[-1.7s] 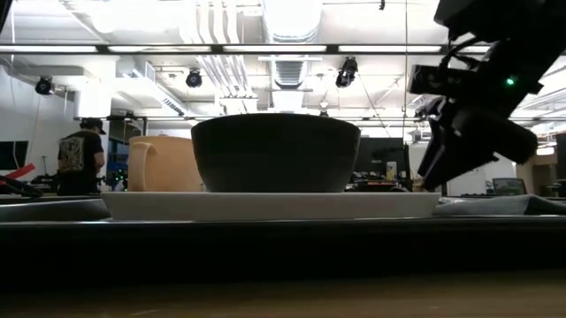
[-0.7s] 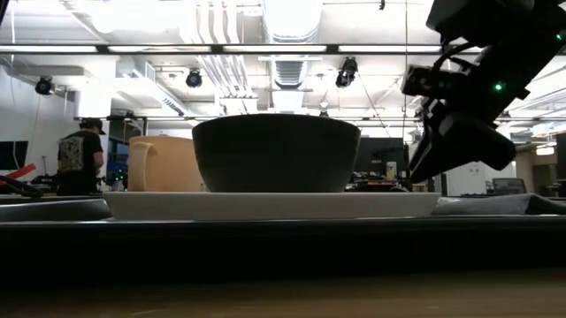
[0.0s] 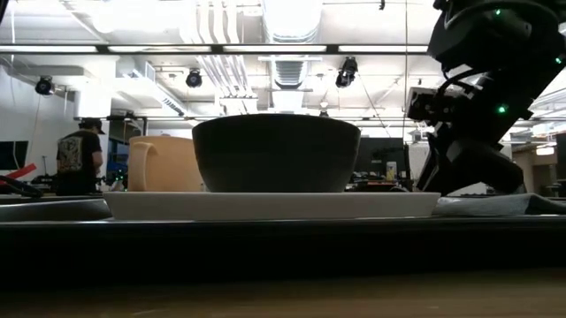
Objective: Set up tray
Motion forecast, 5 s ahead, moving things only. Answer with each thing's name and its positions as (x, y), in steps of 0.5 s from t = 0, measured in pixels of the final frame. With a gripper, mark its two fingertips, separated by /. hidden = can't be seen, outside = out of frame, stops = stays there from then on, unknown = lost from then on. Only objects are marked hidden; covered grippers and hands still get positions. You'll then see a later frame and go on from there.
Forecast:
fork with teal patterned handle: hidden hidden (378, 162) (428, 67) (468, 11) (489, 74) (494, 169) (482, 196) (488, 209) stops
robot's right gripper: (421, 199)/(419, 190) (411, 200)/(410, 195) (413, 157)/(413, 157) (468, 34)/(468, 34) (463, 2)/(463, 2) (468, 84)/(468, 84) (459, 136)/(459, 136) (457, 172)/(456, 173) (453, 155)/(440, 162) (384, 83)/(388, 88) (449, 150)/(451, 151)

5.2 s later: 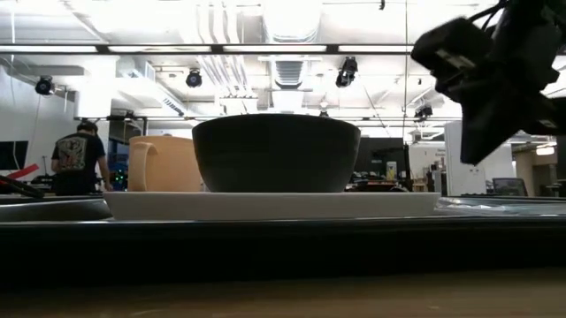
robot's left gripper: outside outside outside outside outside outside (198, 4)/(203, 3) (203, 111)/(209, 108) (226, 141)/(232, 139) (219, 168)/(234, 168) (211, 191)/(228, 191)
robot's right gripper: (466, 163)/(467, 163) (466, 201)/(466, 201) (447, 211)/(447, 211) (430, 207)/(430, 207) (423, 205)/(423, 205) (321, 112)/(322, 113) (294, 110)/(306, 114) (334, 61)/(348, 66) (335, 45)/(349, 52) (338, 41)/(350, 48) (341, 34)/(350, 40)

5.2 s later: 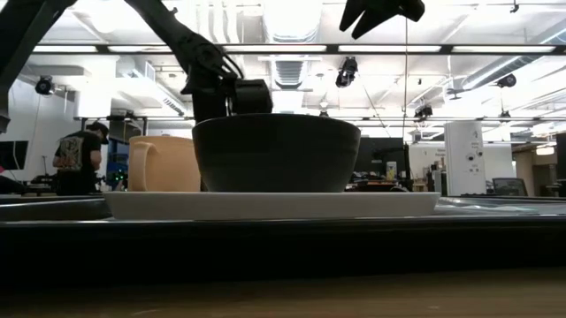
knife with teal patterned handle: hidden hidden hidden hidden hidden (275, 44) (308, 24) (320, 16) (324, 11) (327, 6) (333, 11)
robot's left gripper: (208, 202)/(225, 202) (211, 210)/(229, 208) (216, 216)/(225, 216) (243, 192)/(245, 192) (257, 118)/(258, 118) (272, 45)/(274, 44) (313, 11)/(315, 10) outside outside outside outside
robot's right gripper: (342, 32)/(351, 38) (338, 27)/(346, 33) (334, 3)/(341, 11) outside outside outside outside outside outside outside outside

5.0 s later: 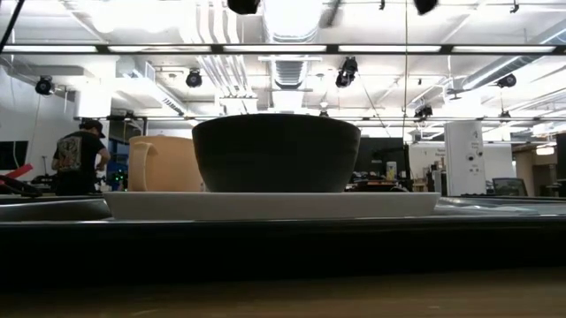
fork with teal patterned handle: (485, 209) (485, 209) (485, 209) (485, 209) (482, 209) (477, 209) (472, 209) stops
knife with teal patterned handle: (333, 11) hidden hidden (510, 132) (494, 174) (486, 196) (479, 206) (473, 208) (473, 208) (473, 208) (475, 202)
gray cloth napkin: (504, 210) (504, 210) (504, 210) (504, 210) (502, 210) (498, 210) (495, 210) stops
dark bowl: (277, 154) (277, 154) (277, 154) (277, 154) (275, 154) (271, 154) (267, 154) stops
white plate: (272, 206) (272, 206) (272, 206) (272, 206) (269, 206) (264, 206) (260, 206) stops
metal tray: (283, 237) (283, 237) (283, 237) (283, 237) (281, 237) (277, 237) (274, 237) stops
robot's right gripper: outside outside (490, 68)/(490, 70) (485, 133)/(486, 135) (479, 191)/(480, 193) (446, 183)/(449, 188) (442, 175)/(453, 194) (456, 127)/(465, 136) (403, 134)/(425, 146) (434, 178)/(451, 182) (446, 198)/(462, 200)

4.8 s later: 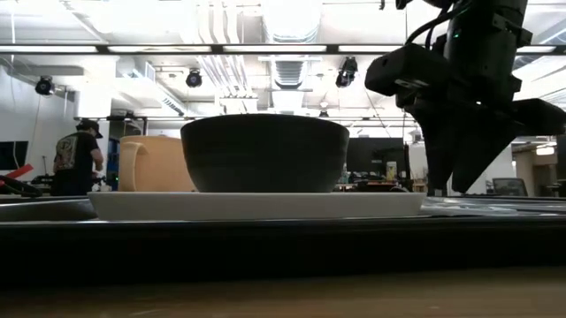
knife with teal patterned handle: (473, 208) (477, 192) (481, 177) (472, 137) (447, 73) (395, 16) hidden hidden hidden hidden hidden
robot's right gripper: (440, 187)/(457, 191) (454, 209)/(469, 211) (453, 193)/(454, 193) (447, 171)/(449, 172) (417, 78)/(418, 79) (396, 20)/(396, 21) outside outside outside outside outside

